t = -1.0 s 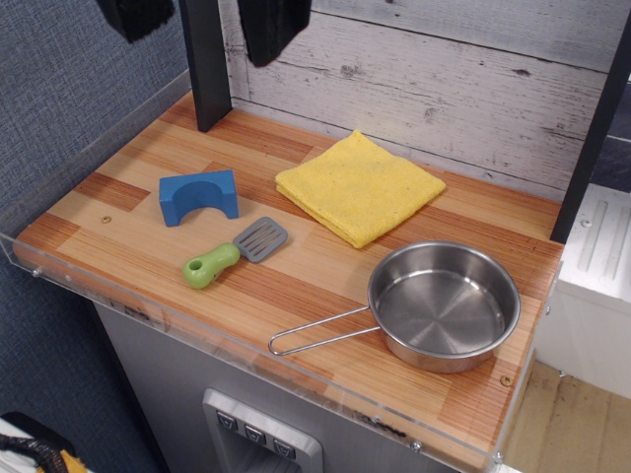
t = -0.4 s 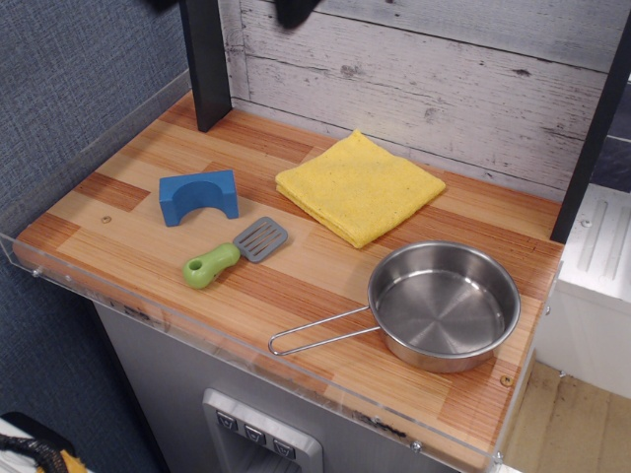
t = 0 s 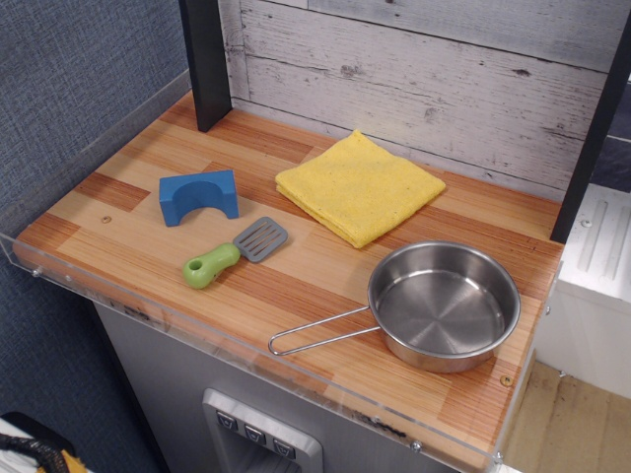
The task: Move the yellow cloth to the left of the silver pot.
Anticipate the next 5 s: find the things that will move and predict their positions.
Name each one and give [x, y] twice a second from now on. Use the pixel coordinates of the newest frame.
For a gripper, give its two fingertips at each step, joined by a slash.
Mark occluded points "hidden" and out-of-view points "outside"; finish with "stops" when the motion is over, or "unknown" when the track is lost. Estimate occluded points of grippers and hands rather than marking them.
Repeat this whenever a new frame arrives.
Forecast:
yellow cloth: [360, 187] [360, 187] [360, 187] [360, 187] [360, 187] [360, 187] [360, 187] [368, 192] [372, 214] [335, 268] [311, 290]
silver pot: [441, 306] [441, 306] [441, 306] [441, 306] [441, 306] [441, 306] [441, 306] [441, 306] [441, 306] [448, 324] [448, 333]
grey spatula with green handle: [235, 253] [235, 253] [235, 253] [235, 253] [235, 253] [235, 253] [235, 253] [235, 253] [235, 253] [197, 276] [168, 283]
black robot gripper: outside [261, 14]/[369, 24] [297, 83]/[387, 99] [294, 124]/[374, 138] [311, 161]/[383, 175] [331, 170]/[399, 183] [325, 182]/[386, 193] [333, 196]/[392, 210] [334, 217]/[395, 233] [301, 268]/[364, 289] [276, 294]/[340, 313]

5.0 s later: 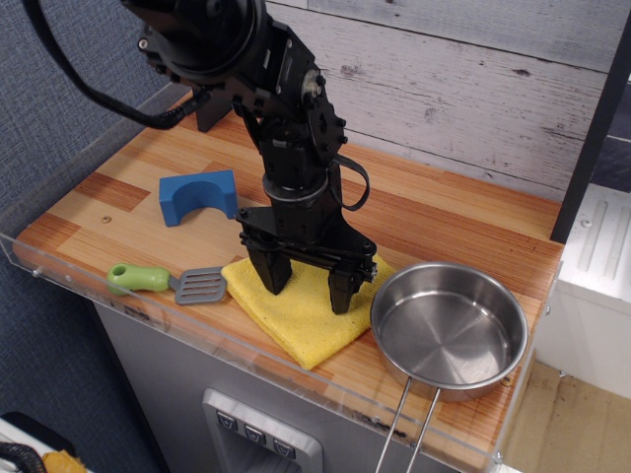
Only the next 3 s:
black robot gripper: [276, 294]/[340, 313] [273, 293]/[339, 313] [276, 279]/[344, 300] [287, 215]/[362, 236] [283, 140]/[367, 160] [265, 105]/[354, 123] [262, 99]/[353, 117]

